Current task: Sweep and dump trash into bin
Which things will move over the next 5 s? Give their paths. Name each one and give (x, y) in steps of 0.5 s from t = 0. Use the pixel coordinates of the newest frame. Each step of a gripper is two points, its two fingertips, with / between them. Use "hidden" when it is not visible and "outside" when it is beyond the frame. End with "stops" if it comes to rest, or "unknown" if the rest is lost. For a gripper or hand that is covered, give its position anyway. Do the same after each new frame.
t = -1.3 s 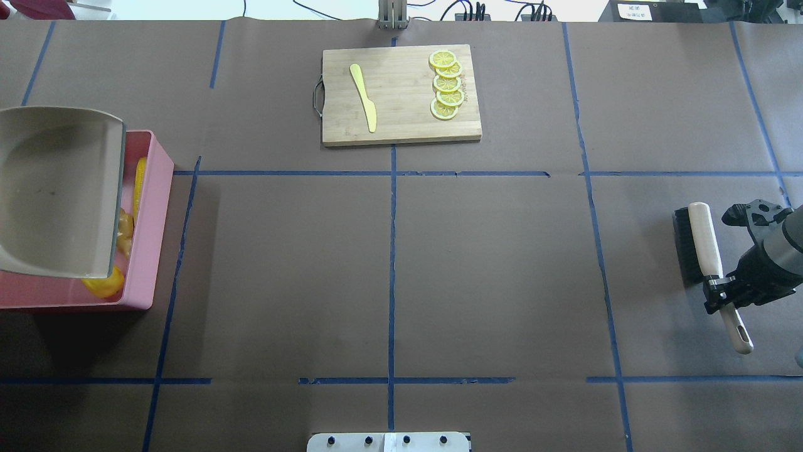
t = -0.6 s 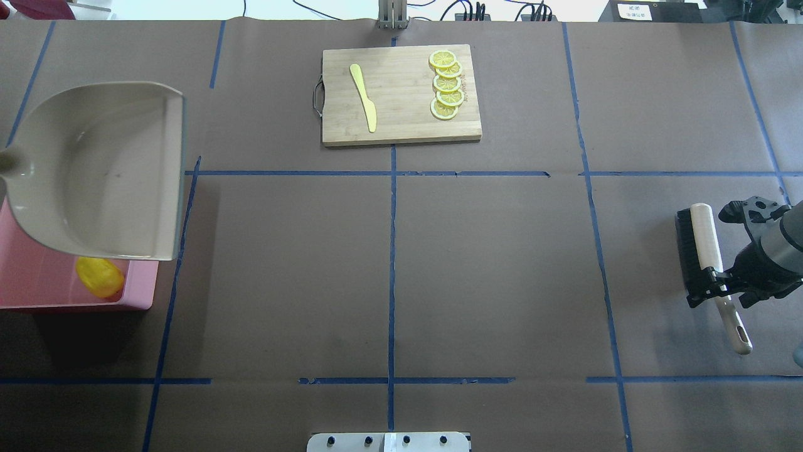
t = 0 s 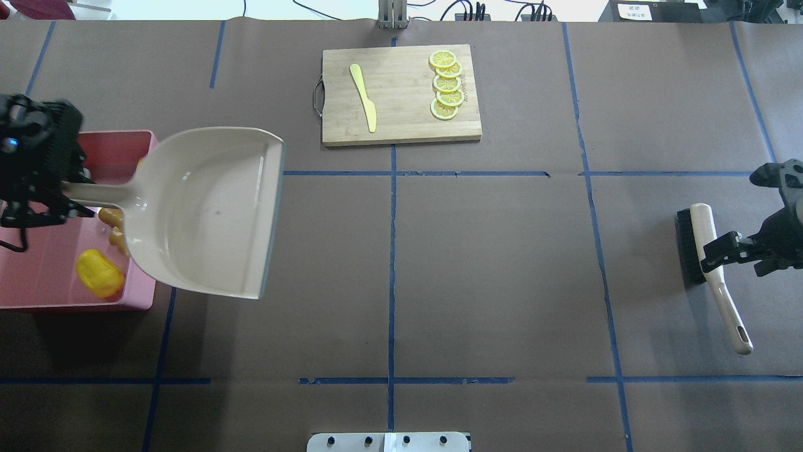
beige dustpan: (197, 210) (265, 240) (292, 260) (298, 273) (304, 277) stops
robot's left gripper: (94, 195)/(88, 216) (170, 228)/(166, 247) (207, 249)/(204, 267) (214, 266)/(211, 283) (221, 266)/(218, 283) (226, 261)/(222, 285) (221, 239)/(215, 288) (180, 184)/(188, 232) (99, 124)/(124, 168) outside outside
robot's right gripper: (702, 270)/(751, 273) (719, 247)/(770, 252) (729, 233)/(781, 240) (731, 224)/(782, 232) (731, 223)/(783, 231) (731, 223)/(782, 231) (738, 214)/(789, 223) (744, 194)/(795, 204) (746, 181)/(797, 191) (751, 174)/(802, 184) (751, 160)/(802, 171)

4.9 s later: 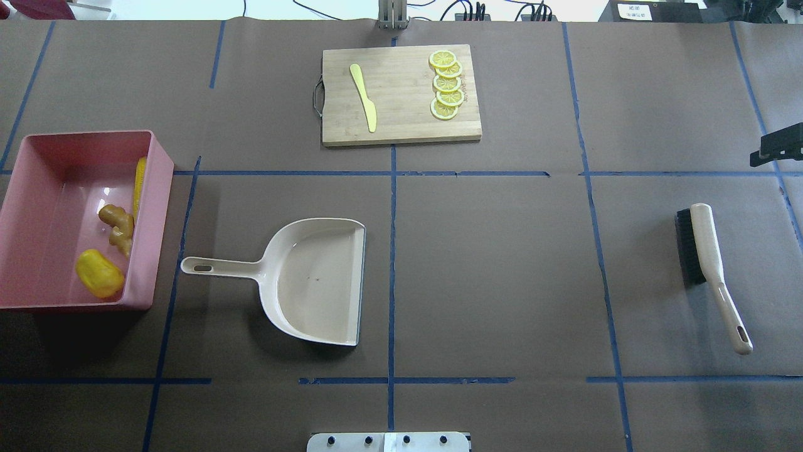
robot's right gripper: (750, 163)/(802, 173) (786, 159)/outside outside outside outside outside outside outside outside outside outside

